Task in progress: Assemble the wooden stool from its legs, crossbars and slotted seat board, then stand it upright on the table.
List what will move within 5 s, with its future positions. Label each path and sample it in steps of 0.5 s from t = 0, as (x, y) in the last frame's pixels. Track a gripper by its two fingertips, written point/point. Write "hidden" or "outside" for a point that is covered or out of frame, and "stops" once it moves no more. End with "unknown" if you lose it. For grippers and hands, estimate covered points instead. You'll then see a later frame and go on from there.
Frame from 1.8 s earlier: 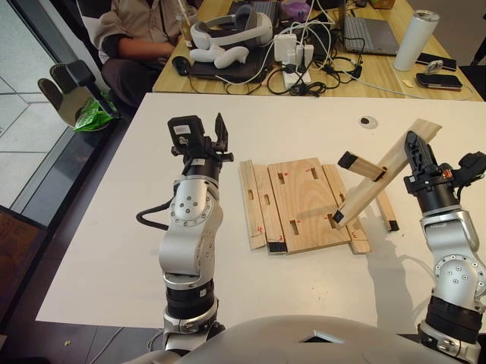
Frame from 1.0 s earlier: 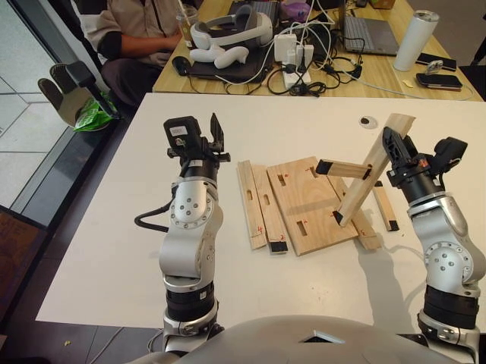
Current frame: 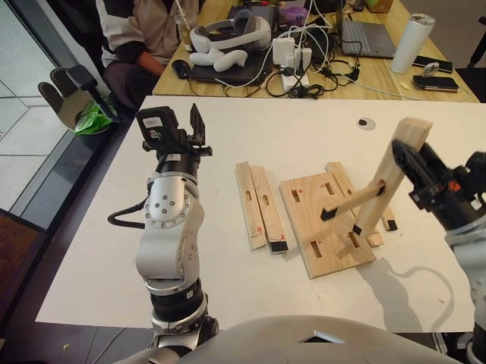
wooden leg 1: (390, 176) (385, 95) (351, 69) (368, 90) (368, 94) (363, 91) (363, 89) (377, 104) (403, 175) (414, 210) (412, 206)
short wooden crossbar with black ends: (352, 201) (364, 75) (331, 43) (354, 62) (355, 67) (349, 64) (343, 67) (348, 93) (373, 178) (383, 219) (377, 218)
left gripper: (156, 108)/(194, 103) (225, 97)/(261, 104) (287, 91)/(318, 113) (298, 90)/(328, 116) (306, 96)/(334, 122) (311, 101)/(338, 127) (299, 102)/(326, 128) (267, 119)/(296, 138) (187, 124)/(221, 124) (152, 121)/(188, 112) (159, 121)/(196, 113)
right gripper: (394, 140)/(421, 142) (419, 52)/(428, 60) (385, 24)/(395, 35) (403, 40)/(413, 49) (402, 44)/(413, 53) (398, 42)/(409, 52) (403, 49)/(415, 56) (411, 73)/(424, 78) (429, 147)/(443, 150) (434, 181)/(448, 184) (429, 179)/(444, 183)

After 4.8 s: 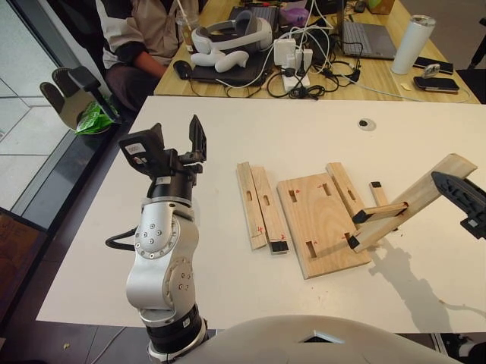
slotted wooden seat board: (323, 224) (315, 230) (308, 235) (309, 218) (285, 178) (287, 165) (291, 163) stops
wooden leg 1: (414, 203) (409, 210) (403, 217) (389, 200) (350, 160) (340, 143) stops
short wooden crossbar with black ends: (380, 212) (372, 227) (363, 242) (349, 224) (311, 167) (301, 151) stops
wooden leg 2: (269, 209) (261, 213) (254, 217) (252, 218) (252, 218) (252, 218) (252, 218) (252, 218) (252, 217) (252, 212) (252, 207)
wooden leg 4: (251, 204) (243, 209) (235, 214) stops
left gripper: (159, 123)/(194, 115) (160, 118)/(198, 111) (161, 113)/(201, 108) (166, 109)/(206, 106) (173, 97)/(213, 97) (174, 99)/(214, 99) (169, 106)/(208, 106) (161, 116)/(199, 114) (157, 125)/(194, 123) (169, 137)/(205, 137) (180, 149)/(217, 150)
right gripper: (432, 173)/(446, 177) (425, 187)/(440, 191) (417, 202)/(433, 204) (400, 186)/(418, 187) (360, 141)/(378, 141) (346, 121)/(366, 121) (328, 142)/(347, 137) (304, 186)/(320, 172) (284, 223)/(296, 201) (279, 231)/(289, 207) (274, 238)/(282, 213)

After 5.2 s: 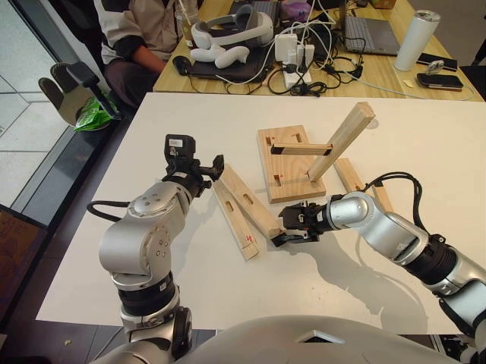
wooden leg 2: (252, 205) (253, 206) (254, 207) (251, 204) (239, 182) (217, 140) (204, 142) (197, 145) (194, 139) (157, 106) (133, 62)
left gripper: (185, 154)/(221, 155) (186, 154)/(222, 155) (187, 153)/(223, 154) (185, 151)/(222, 151) (165, 129)/(198, 127) (133, 94)/(163, 89) (169, 121)/(202, 119) (182, 119)/(201, 115) (186, 119)/(200, 113) (147, 92)/(162, 87) (115, 60)/(132, 53)
right gripper: (272, 241)/(279, 215) (269, 239)/(279, 215) (266, 235)/(279, 213) (266, 226)/(275, 207) (256, 206)/(267, 191) (237, 178)/(252, 167) (226, 183)/(242, 169) (224, 188)/(240, 172) (223, 188)/(240, 169) (216, 194)/(232, 162) outside

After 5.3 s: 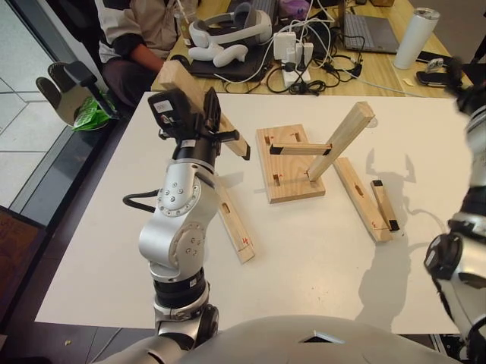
slotted wooden seat board: (291, 163) (290, 164) (282, 164) (281, 165) (280, 166) (281, 168) (280, 167) (280, 167) (278, 168) (275, 171) (275, 173)
wooden leg 1: (341, 141) (338, 141) (326, 151) (323, 153) (317, 157) (312, 161) (304, 162) (304, 162) (304, 164) (305, 165) (311, 165)
short wooden crossbar with black ends: (301, 149) (298, 150) (284, 154) (282, 155) (276, 155) (271, 155) (264, 152) (264, 152) (264, 155) (264, 160) (269, 163)
wooden leg 2: (205, 111) (186, 121) (202, 134) (223, 140) (225, 142) (229, 139) (226, 133) (228, 131) (227, 135) (225, 142) (229, 147)
left gripper: (193, 95)/(212, 86) (172, 106)/(188, 99) (187, 119)/(203, 112) (209, 123)/(226, 118) (211, 125)/(228, 121) (218, 121)/(235, 118) (216, 116)/(233, 113) (220, 113)/(238, 111) (222, 118)/(239, 116) (221, 125)/(238, 125) (224, 130)/(241, 130)
right gripper: (450, 61)/(482, 59) (352, 139)/(384, 136) (360, 119)/(397, 126) (365, 107)/(404, 118) (367, 101)/(407, 112) (368, 96)/(408, 108) (365, 95)/(405, 106) (361, 96)/(402, 106) (363, 90)/(404, 101) stops

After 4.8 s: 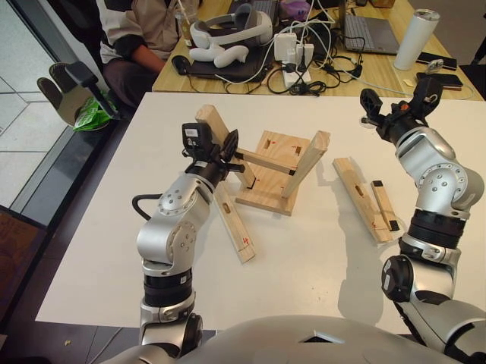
slotted wooden seat board: (274, 172) (276, 173) (276, 175) (287, 175) (289, 177) (292, 178) (295, 179) (295, 174) (295, 164) stops
wooden leg 1: (306, 163) (315, 166) (308, 168) (326, 167) (312, 178) (315, 179) (320, 177) (329, 167) (345, 146) (347, 142) (347, 142)
short wooden crossbar with black ends: (265, 162) (272, 165) (267, 165) (284, 168) (276, 167) (278, 168) (282, 168) (289, 164) (303, 156) stops
wooden leg 2: (226, 146) (232, 148) (229, 148) (245, 153) (242, 143) (245, 143) (248, 145) (253, 146) (264, 147) stops
left gripper: (219, 129)/(236, 129) (226, 129)/(243, 129) (216, 119)/(234, 116) (239, 141)/(257, 143) (230, 130)/(248, 126) (214, 102)/(235, 94) (169, 69)/(188, 59) (128, 54)/(144, 41) (163, 63)/(182, 50) (262, 39)/(293, 35) (282, 52)/(314, 63)
right gripper: (365, 89)/(406, 100) (364, 89)/(405, 100) (364, 89)/(405, 100) (364, 89)/(405, 100) (363, 88)/(403, 99) (358, 35)/(405, 39) (332, 99)/(357, 88) (303, 216)/(306, 191) (300, 195)/(326, 170) (286, 189)/(314, 168) (279, 198)/(307, 179)

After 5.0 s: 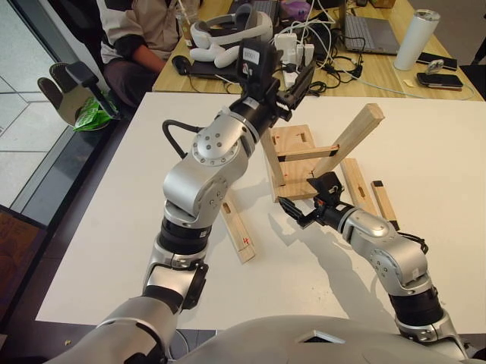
slotted wooden seat board: (295, 162) (296, 163) (296, 163) (296, 163) (290, 157) (290, 156) (290, 156) (289, 156) (288, 156) (288, 156) (276, 164)
wooden leg 1: (347, 142) (347, 144) (347, 144) (347, 144) (344, 130) (343, 129) (342, 130) (339, 133) (337, 136) (336, 136) (293, 157)
short wooden crossbar with black ends: (306, 154) (305, 155) (305, 155) (305, 155) (308, 147) (309, 146) (306, 146) (302, 148) (298, 149) (297, 149) (261, 154)
wooden leg 2: (267, 147) (267, 147) (267, 147) (267, 147) (275, 147) (277, 147) (273, 146) (267, 146) (261, 146) (260, 146) (229, 138)
left gripper: (282, 52)/(314, 63) (260, 6)/(295, 7) (268, 59)/(303, 61) outside (258, 74)/(292, 80) (199, 21)/(229, 23) (175, 3)/(205, 1) (176, 9)/(207, 2) (177, 14)/(210, 3) (188, 25)/(219, 14) (120, 9)/(150, 6)
right gripper: (279, 198)/(307, 179) (278, 198)/(306, 180) (276, 199)/(305, 180) (277, 199)/(305, 182) (277, 201)/(305, 184) (296, 57)/(322, 57) (297, 30)/(323, 32) (286, 80)/(313, 76) (276, 130)/(304, 120) outside (284, 155)/(300, 147)

